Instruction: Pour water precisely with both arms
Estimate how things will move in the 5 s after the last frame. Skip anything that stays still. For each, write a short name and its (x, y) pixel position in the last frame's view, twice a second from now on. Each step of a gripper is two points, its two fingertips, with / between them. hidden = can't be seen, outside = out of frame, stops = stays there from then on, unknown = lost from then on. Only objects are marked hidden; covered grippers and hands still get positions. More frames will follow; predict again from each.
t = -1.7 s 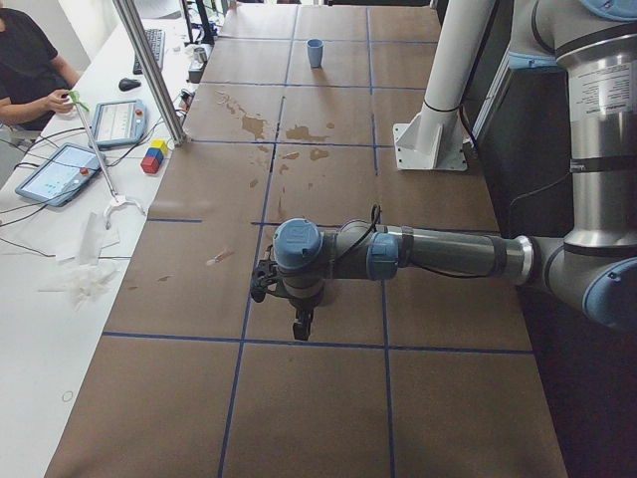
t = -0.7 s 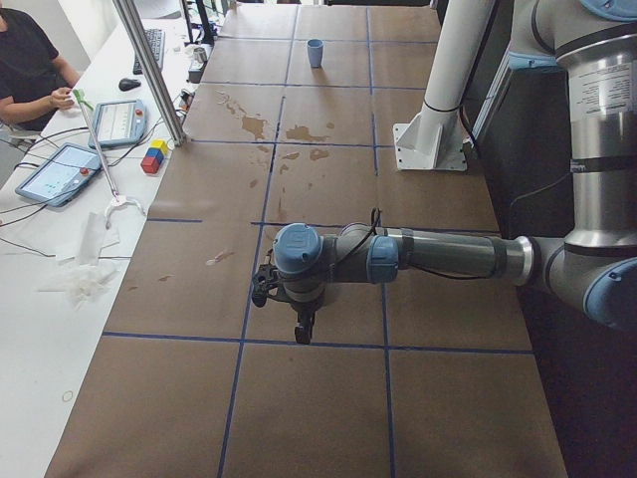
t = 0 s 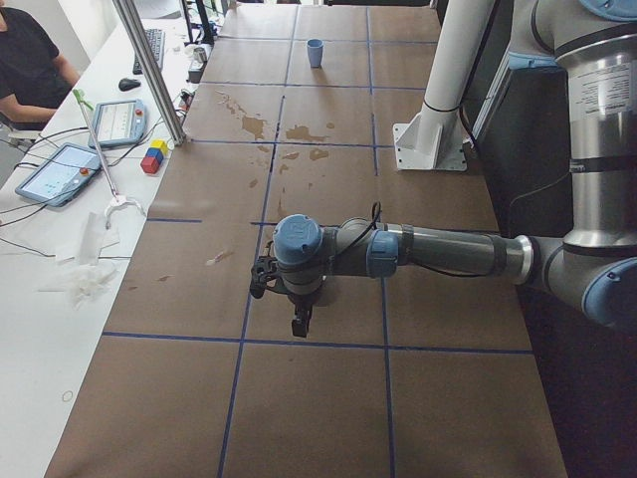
robot's left gripper: (305, 329)/(312, 294) (305, 325)/(313, 291) (309, 324)/(315, 290) (307, 311)/(310, 280) (309, 297)/(309, 268) (307, 295)/(306, 268) (309, 304)/(307, 278) (309, 303)/(308, 287) (309, 295)/(308, 288) (304, 283)/(304, 282) (297, 248)/(297, 247)

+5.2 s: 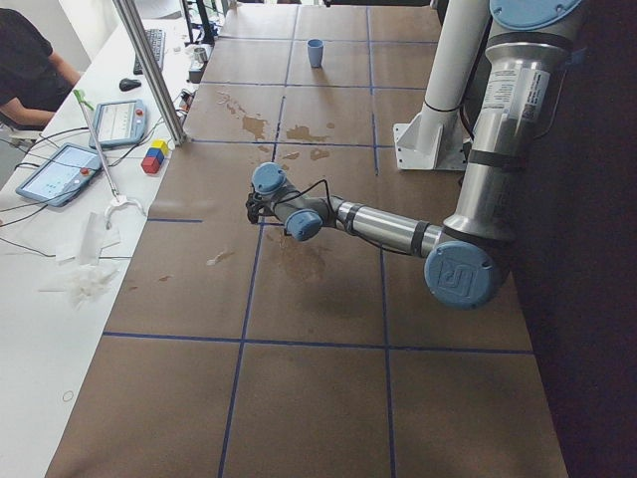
robot's left gripper: (295, 228)/(295, 227) (302, 194)/(302, 193) (312, 166)/(312, 165) (313, 153)/(313, 152) (314, 149)/(314, 148) (313, 152)/(313, 145) (311, 146)/(310, 126) (313, 148)/(312, 127) stops
robot's right gripper: (329, 9)/(326, 4) (328, 9)/(325, 4) (328, 11)/(323, 5) (328, 13)/(322, 8) (328, 14)/(322, 8) (329, 14)/(323, 8) (327, 14)/(322, 9) (331, 18)/(326, 14) (329, 33)/(324, 27) (331, 46)/(327, 38) (332, 52)/(329, 41)

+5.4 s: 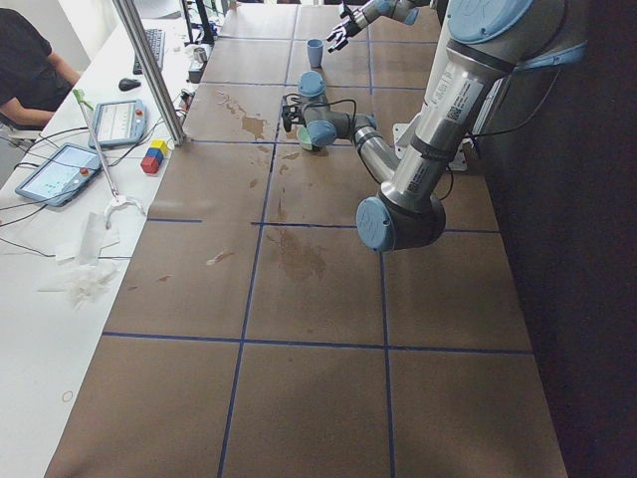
robot's right gripper: (330, 53)/(328, 43) (324, 55)/(324, 44) (322, 58)/(321, 47) (320, 62)/(320, 51) (319, 62)/(319, 51) (317, 59)/(317, 48) (314, 60)/(315, 49) (313, 59)/(314, 48) (311, 59)/(312, 49) (305, 59)/(305, 48) (303, 64)/(301, 53)

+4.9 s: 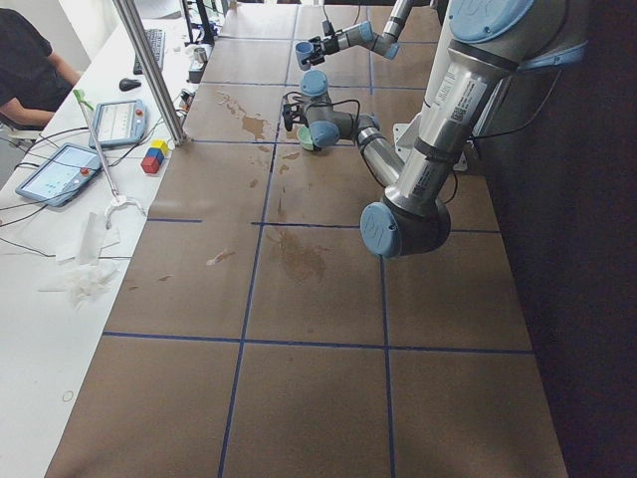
blue cup: (305, 55) (301, 61) (304, 76) hidden hidden hidden hidden hidden hidden hidden hidden
robot's right gripper: (303, 63)/(301, 52) (300, 70)/(297, 59) (303, 87)/(299, 74) (306, 99)/(302, 84) (311, 106)/(306, 88) (314, 107)/(308, 89) (313, 107)/(308, 89) (313, 107)/(307, 90) stops

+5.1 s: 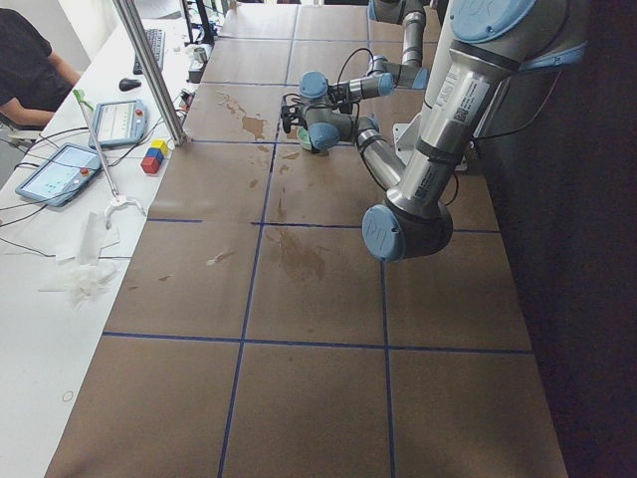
blue cup: hidden hidden hidden hidden (316, 79) (317, 72) (319, 63) (319, 54) stops
robot's right gripper: (313, 107)/(306, 94) (312, 107)/(306, 92) (312, 108)/(306, 90) (311, 106)/(307, 86) (312, 94)/(311, 76) (316, 83)/(316, 68) (318, 69)/(319, 58) (315, 56)/(316, 47) stops

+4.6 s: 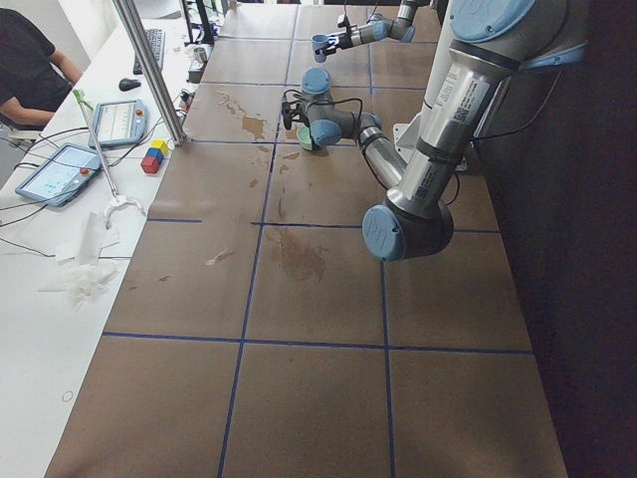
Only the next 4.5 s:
robot's right gripper: (317, 54)/(319, 46) (314, 54)/(316, 46) (313, 56)/(315, 48) (313, 56)/(316, 47) (313, 52)/(315, 43) (310, 47)/(312, 38) (310, 40)/(312, 30) (305, 31)/(307, 21) (300, 21)/(301, 10) (299, 1)/outside

